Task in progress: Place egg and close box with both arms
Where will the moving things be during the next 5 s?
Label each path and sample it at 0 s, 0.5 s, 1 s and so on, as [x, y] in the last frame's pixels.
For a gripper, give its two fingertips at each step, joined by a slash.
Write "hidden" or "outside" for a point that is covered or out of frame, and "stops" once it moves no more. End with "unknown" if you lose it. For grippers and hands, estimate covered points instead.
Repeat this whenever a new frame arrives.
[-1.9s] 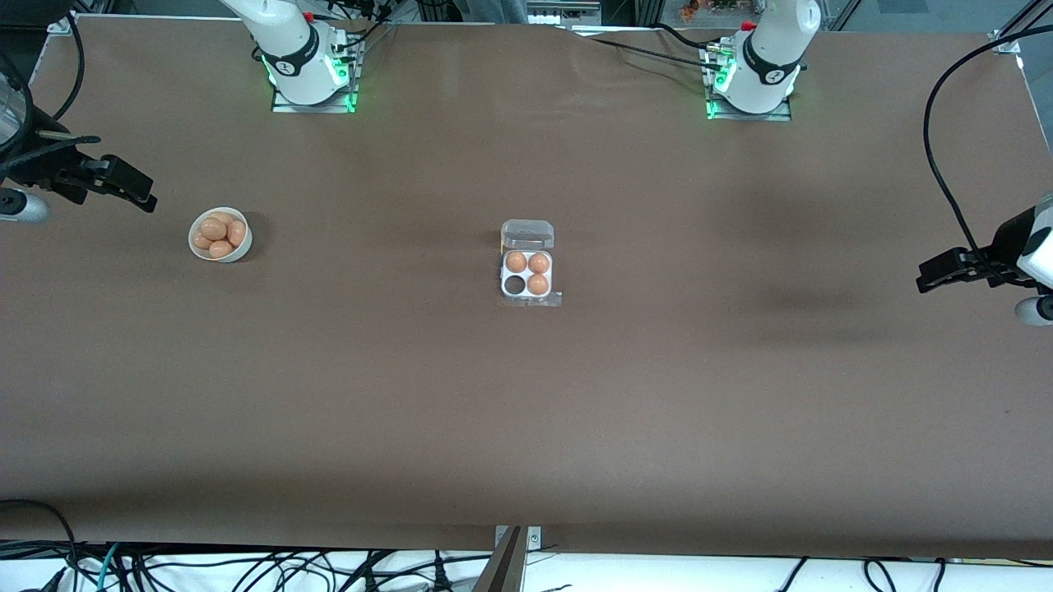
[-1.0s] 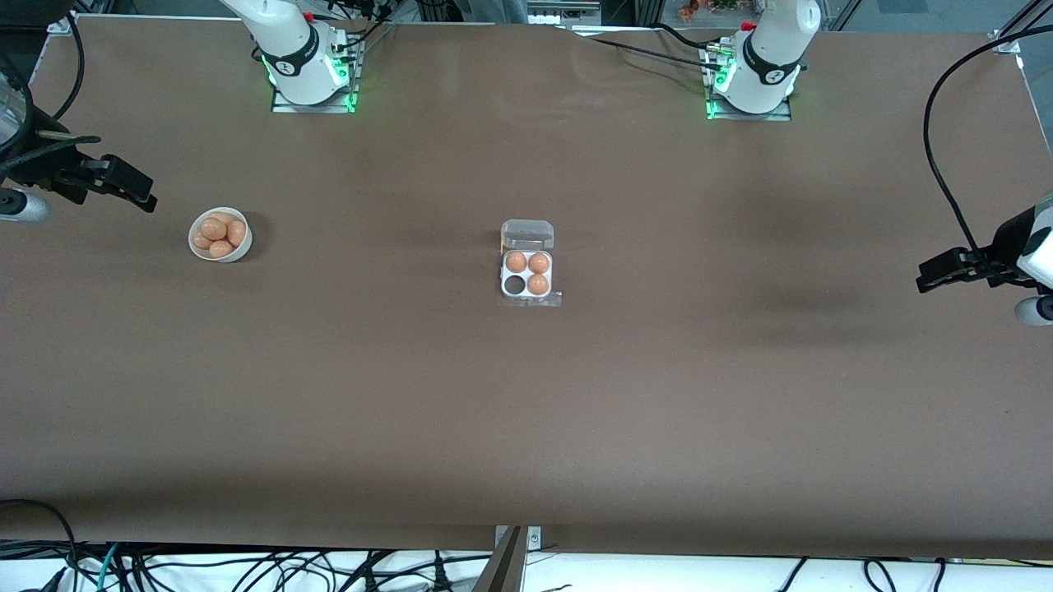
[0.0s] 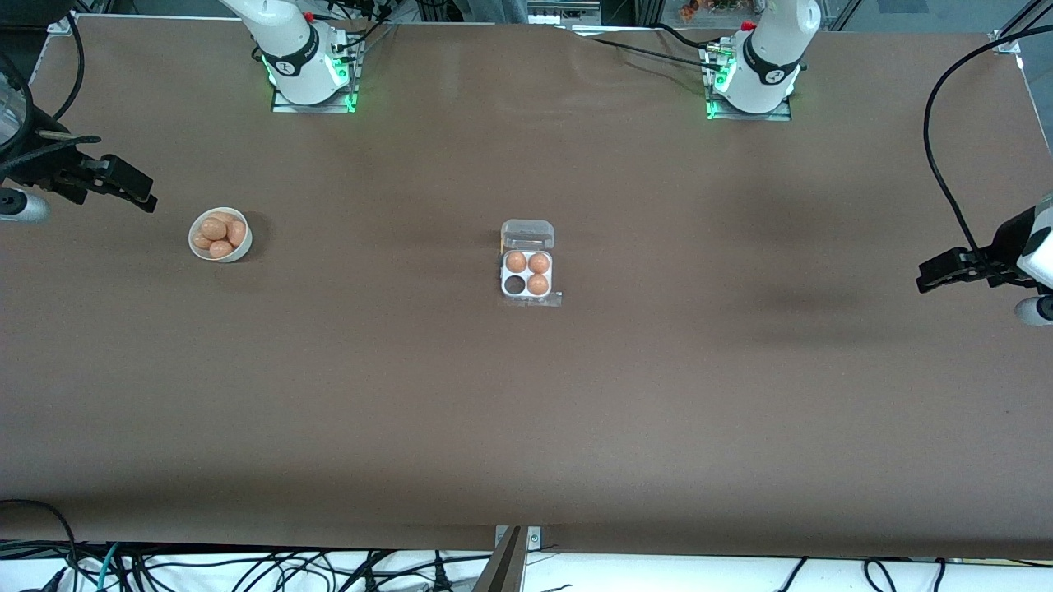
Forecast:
robot's right gripper: [86, 198]/[150, 206] [86, 198]/[150, 206] [86, 198]/[150, 206] [89, 200]/[152, 208] [120, 225]/[180, 229] [154, 244]/[206, 248] [183, 241]/[228, 243] [192, 232]/[235, 232] [190, 231]/[229, 230] [198, 233]/[225, 232] [202, 233]/[223, 232]

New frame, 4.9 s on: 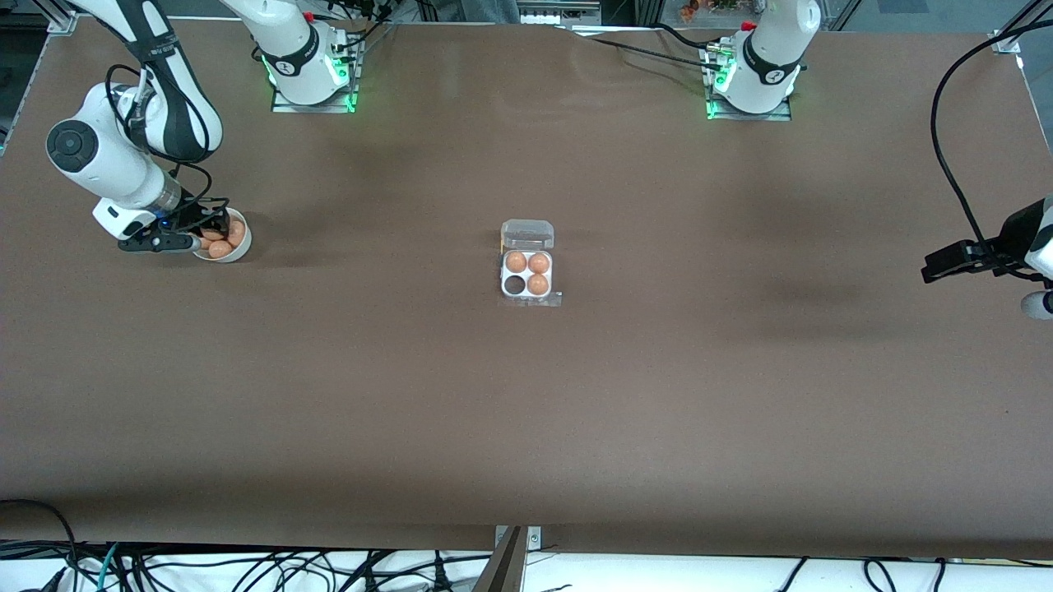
brown egg: [212, 229] [211, 228] [209, 227] [217, 227] [273, 236] [359, 248] hidden hidden hidden hidden hidden
robot's right gripper: [201, 233]/[223, 232] [202, 233]/[223, 233] [200, 233]/[222, 232] [197, 233]/[220, 232] [256, 241]/[281, 242] [368, 257]/[392, 261] [447, 262]/[469, 271] [483, 266]/[504, 273] [502, 273]/[523, 281] stops

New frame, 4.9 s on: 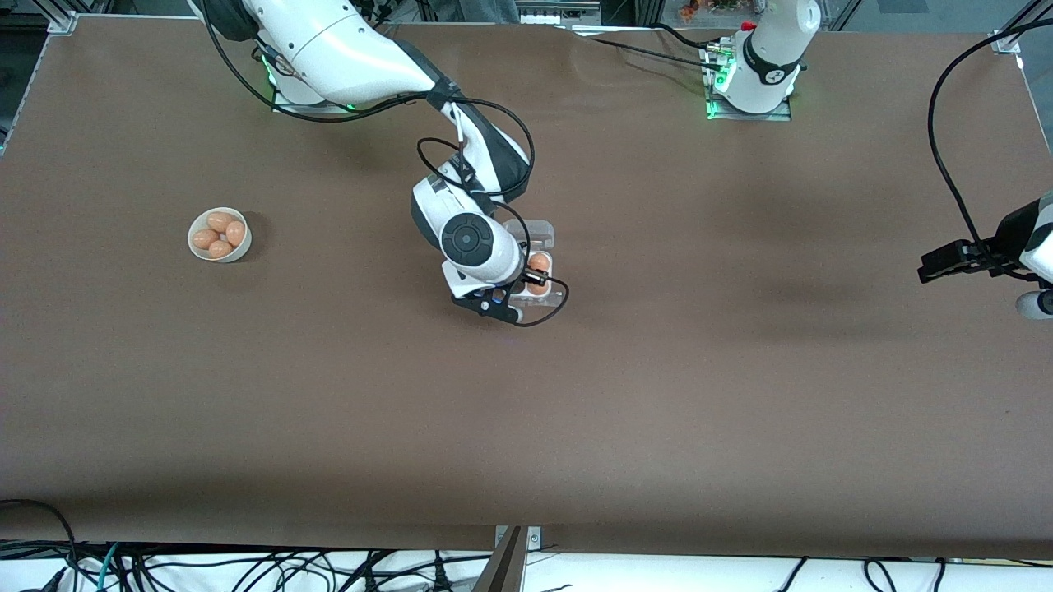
robot's left gripper: [924, 276]/[988, 269] [921, 276]/[985, 269] [883, 268]/[947, 266] [787, 237]/[822, 238] [665, 205]/[668, 205] [606, 191]/[609, 191] [555, 173]/[557, 173] [525, 182]/[527, 182] [527, 204]/[528, 203] [530, 229]/[531, 229] [555, 272]/[568, 270]
robot's right gripper: [509, 271]/[530, 278] [497, 269]/[536, 282] [486, 286]/[527, 302] [451, 308]/[491, 328] [385, 313]/[430, 331] [270, 301]/[322, 308] [163, 252]/[219, 259] [109, 215]/[172, 219] [86, 212]/[152, 215] stops

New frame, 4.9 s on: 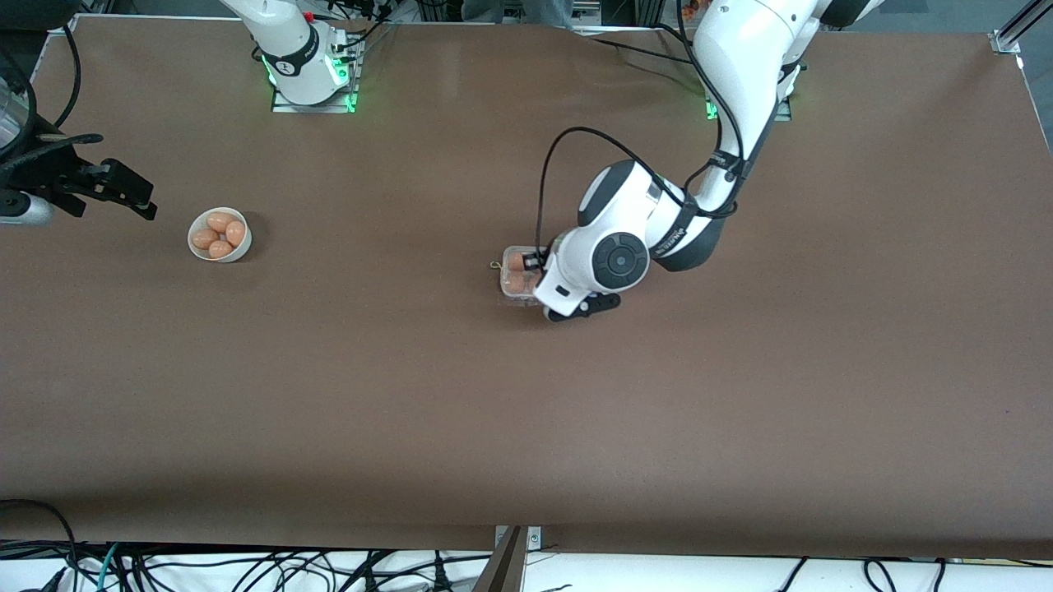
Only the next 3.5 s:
robot's left gripper: [543, 254]/[549, 253] [613, 322]/[654, 316] [726, 355]/[781, 346] [809, 360]/[869, 350] [926, 322]/[992, 317] [923, 266]/[989, 262] [886, 243]/[950, 241] [881, 248]/[944, 246]

